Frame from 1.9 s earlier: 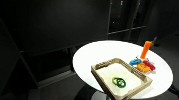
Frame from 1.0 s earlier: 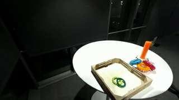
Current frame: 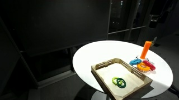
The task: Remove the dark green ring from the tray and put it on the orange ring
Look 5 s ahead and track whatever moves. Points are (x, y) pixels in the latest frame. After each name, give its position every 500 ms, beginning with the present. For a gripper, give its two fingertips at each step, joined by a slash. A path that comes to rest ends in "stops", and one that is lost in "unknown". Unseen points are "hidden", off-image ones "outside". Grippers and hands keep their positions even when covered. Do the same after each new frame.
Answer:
gripper: (162, 23)/(153, 28) (161, 27)/(152, 32) (151, 42)/(143, 47) (142, 55)/(134, 61) (138, 65)/(129, 71) (137, 67)/(129, 73) (136, 70)/(127, 76) (131, 75)/(123, 82) (129, 78)/(121, 84) (126, 78)/(118, 84) (124, 79)/(118, 84)

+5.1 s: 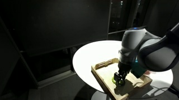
dark green ring: (121, 82) (120, 76) (124, 69) (130, 62) (139, 61) (144, 60) (146, 60) (146, 62) (146, 63) stops
gripper: (123, 79)/(118, 84) (123, 74)/(117, 78) (125, 67)/(118, 69) (133, 62)/(126, 64) (143, 62)/(136, 63) (148, 60)/(141, 61) (150, 60)/(142, 61) (151, 60)/(141, 61) (151, 60)/(141, 62) (151, 61)/(141, 62) (158, 61)/(147, 63)

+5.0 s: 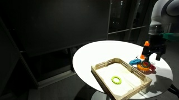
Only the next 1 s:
gripper: (158, 61)/(147, 63) (166, 54)/(155, 56) (175, 44)/(163, 47)

